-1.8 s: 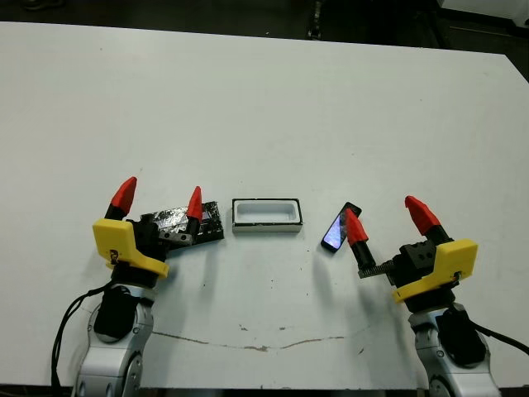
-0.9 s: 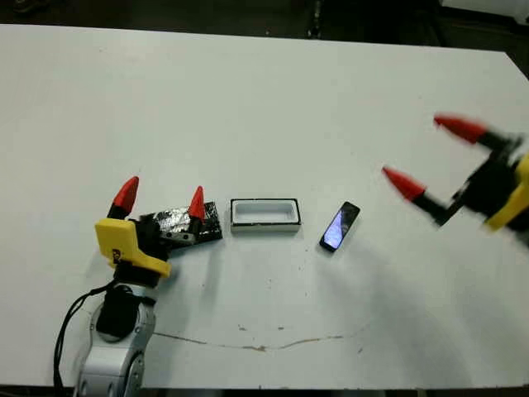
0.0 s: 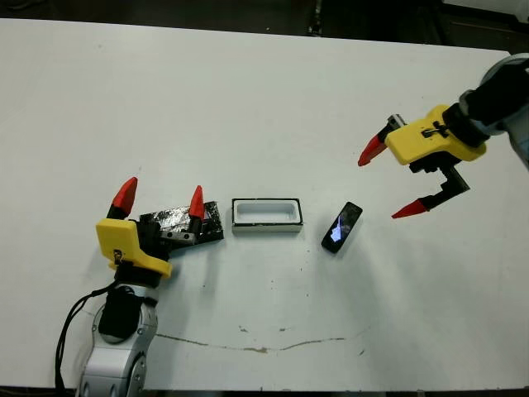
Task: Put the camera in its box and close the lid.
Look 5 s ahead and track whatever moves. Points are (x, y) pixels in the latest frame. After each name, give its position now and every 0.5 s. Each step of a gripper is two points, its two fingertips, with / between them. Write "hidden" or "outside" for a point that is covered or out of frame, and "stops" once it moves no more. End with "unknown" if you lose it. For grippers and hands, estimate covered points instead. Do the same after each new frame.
small black camera: (341, 227) (341, 227) (341, 227) (341, 227) (340, 224) (338, 219) (333, 204) (327, 186) (321, 169) (300, 176) (279, 183)
right gripper: (392, 217)/(359, 165) (380, 222)/(345, 176) (372, 231)/(338, 186) (364, 240)/(330, 196) (360, 234)/(335, 202) (357, 224)/(342, 206) (350, 211)/(340, 194) (342, 197)/(337, 177) (335, 184)/(333, 160) (316, 187)/(311, 165) (298, 190)/(289, 170)

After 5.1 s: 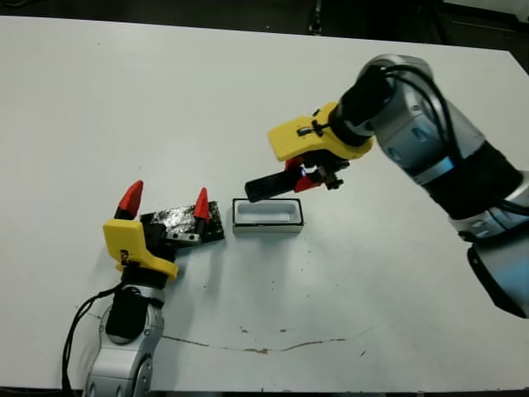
small black camera: (274, 184) (277, 189) (279, 191) (279, 194) (279, 196) (278, 199) (277, 201) (276, 206) (273, 210) (268, 221) (263, 221)
right gripper: (294, 191)/(284, 171) (295, 196)/(286, 175) (297, 198)/(289, 177) (296, 200)/(289, 180) (296, 202)/(289, 182) (296, 204)/(288, 185) (295, 206)/(287, 186) (293, 209)/(285, 191) (292, 211)/(282, 195) (288, 222)/(277, 204) (282, 224)/(272, 205)

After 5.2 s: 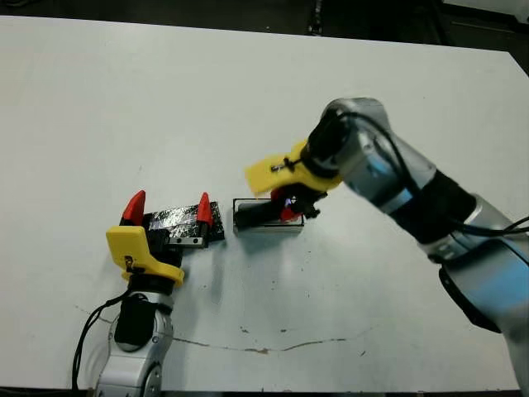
small black camera: (262, 214) (265, 206) (267, 199) (268, 196) (265, 198) (260, 205) (260, 205) (264, 206) (268, 207) (270, 209) (269, 213)
right gripper: (280, 218)/(271, 198) (281, 216)/(275, 194) (281, 213)/(278, 190) (280, 210)/(278, 187) (277, 213)/(276, 190) (273, 219)/(272, 197) (273, 219)/(272, 197) (277, 220)/(274, 197) (282, 220)/(278, 198) (286, 221)/(282, 197) (292, 229)/(282, 196)

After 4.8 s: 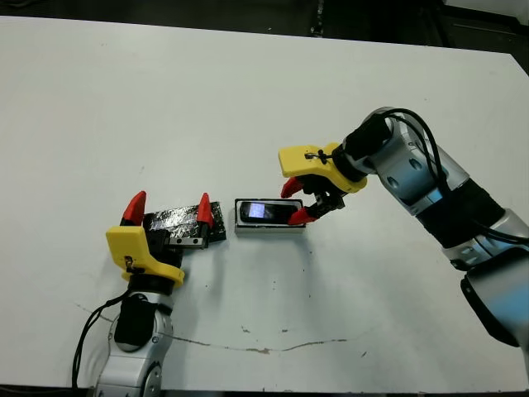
left gripper: (144, 191)/(206, 193) (144, 191)/(206, 193) (144, 192)/(206, 193) (145, 192)/(207, 193) (145, 191)/(207, 193) (145, 191)/(207, 193) (145, 190)/(207, 193) (145, 191)/(206, 193) (143, 191)/(205, 193) (141, 190)/(204, 192) (128, 162)/(194, 183)
right gripper: (288, 223)/(281, 197) (296, 237)/(284, 196) (300, 212)/(293, 160) (291, 193)/(290, 148) (276, 195)/(276, 167) (261, 196)/(262, 185) (243, 201)/(244, 197) (235, 209)/(237, 205) (249, 206)/(251, 201) (306, 183)/(308, 178) (374, 191)/(377, 188)

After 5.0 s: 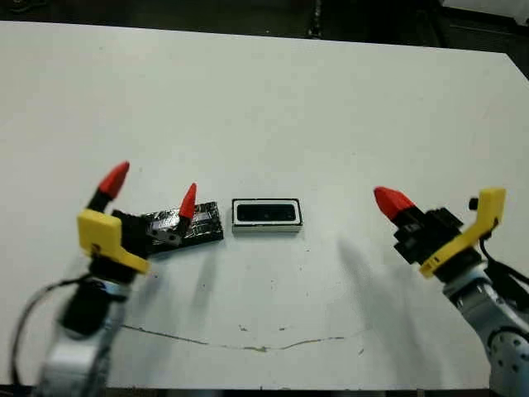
glossy black box lid: (183, 227) (183, 227) (183, 227) (183, 227) (183, 227) (183, 227) (183, 227) (184, 222) (187, 215) (204, 210) (222, 210)
left gripper: (128, 162)/(194, 183) (151, 154)/(183, 201) (178, 166)/(183, 223) (194, 181)/(196, 239) (193, 195)/(190, 253) (189, 198)/(187, 254) (185, 203)/(188, 246) (185, 202)/(190, 239) (186, 197)/(194, 230) (203, 192)/(211, 225) (222, 192)/(228, 226)
right gripper: (374, 191)/(377, 188) (386, 197)/(388, 194) (390, 202)/(392, 199) (386, 205)/(388, 202) (384, 206)/(387, 203) (384, 207)/(387, 204) (385, 207)/(388, 204) (384, 208)/(387, 205) stops

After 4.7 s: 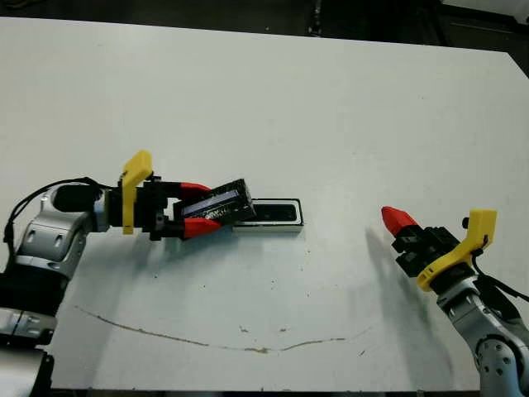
glossy black box lid: (214, 209) (227, 210) (241, 211) (258, 211) (271, 211) (274, 212) (276, 213) (275, 213) (271, 213) (266, 213) (265, 213)
left gripper: (212, 191)/(221, 225) (228, 193)/(234, 227) (243, 194)/(247, 228) (260, 194)/(263, 229) (274, 194)/(278, 229) (279, 196)/(284, 232) (284, 194)/(286, 234) (282, 184)/(285, 233) (274, 186)/(277, 236) (249, 188)/(253, 238) (226, 186)/(234, 234)

